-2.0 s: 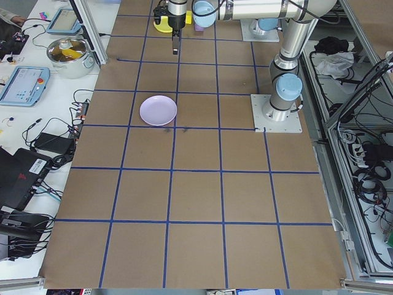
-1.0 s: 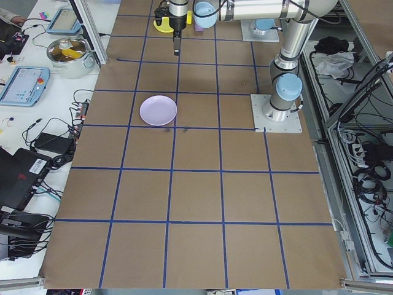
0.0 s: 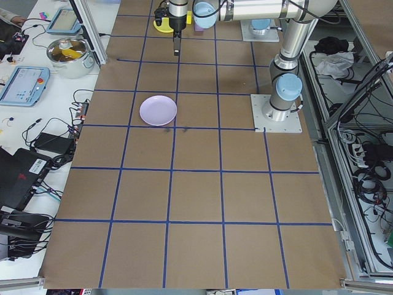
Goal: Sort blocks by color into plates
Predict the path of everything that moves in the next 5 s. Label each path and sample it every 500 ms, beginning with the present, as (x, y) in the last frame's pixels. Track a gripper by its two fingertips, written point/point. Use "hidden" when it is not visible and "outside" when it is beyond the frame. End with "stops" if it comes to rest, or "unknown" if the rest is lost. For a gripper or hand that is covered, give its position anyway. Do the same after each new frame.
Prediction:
yellow block: (187, 18) (187, 18) hidden hidden hidden (165, 20) stops
right gripper: (187, 17)/(187, 12) (187, 18)/(187, 14) (184, 16)/(184, 12) (180, 14)/(180, 10) (176, 12)/(176, 8) (166, 18)/(166, 14) outside outside outside (199, 25)/(199, 22) (197, 25)/(197, 21)

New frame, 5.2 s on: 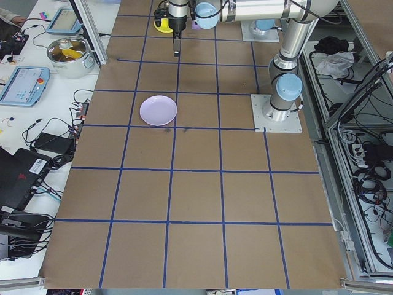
purple block: (196, 24) (194, 41) (191, 54) (188, 62) (186, 71) stops
left gripper: (176, 57)/(176, 52) (176, 57)/(176, 52) (175, 57)/(176, 52) (175, 59)/(176, 54) (175, 61)/(176, 56) (177, 63)/(177, 59) (181, 67)/(178, 63) (183, 70)/(179, 67) (184, 73)/(180, 70) stops
right gripper: (196, 25)/(195, 20) (194, 41)/(192, 37) outside outside outside outside outside outside outside outside outside

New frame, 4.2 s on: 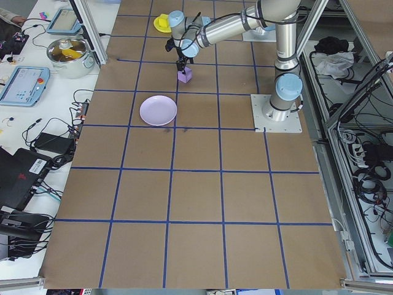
purple block: (185, 74) (185, 73) (185, 71) (181, 73) (166, 83) (160, 91) (157, 99) (154, 104) stops
left gripper: (185, 74)/(181, 71) (185, 74)/(181, 70) (184, 73)/(181, 69) (180, 75)/(177, 70) (167, 85)/(165, 79) (163, 92)/(161, 87) (161, 99)/(158, 94) (162, 98)/(159, 93) (169, 83)/(168, 78) (177, 67)/(176, 62) (181, 58)/(181, 53)

